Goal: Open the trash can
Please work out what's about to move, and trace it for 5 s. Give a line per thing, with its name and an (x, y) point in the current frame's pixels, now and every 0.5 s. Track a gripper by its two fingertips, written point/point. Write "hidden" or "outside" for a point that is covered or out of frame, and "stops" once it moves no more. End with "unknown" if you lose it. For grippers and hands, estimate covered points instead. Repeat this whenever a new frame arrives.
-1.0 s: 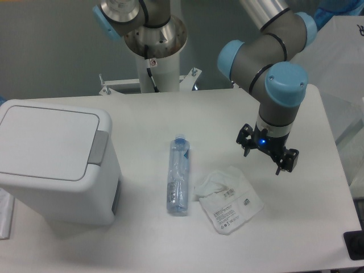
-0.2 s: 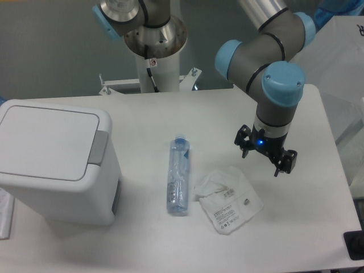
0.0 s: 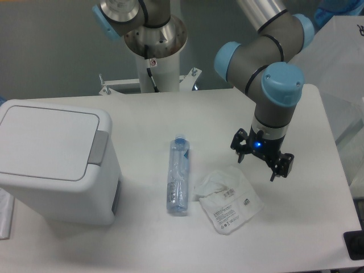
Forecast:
white trash can lid: (47, 143) (47, 143) (47, 143) (47, 143) (47, 143) (47, 143) (35, 137) (21, 130) (8, 123) stops
gripper: (274, 176)/(244, 159) (265, 185)/(230, 177) (238, 195)/(200, 185) (189, 187)/(149, 167) (150, 168)/(111, 146) (140, 170)/(103, 149) (140, 172)/(103, 151) (140, 171)/(102, 150) (156, 173)/(116, 153) (237, 199)/(200, 189) (287, 208)/(249, 200)

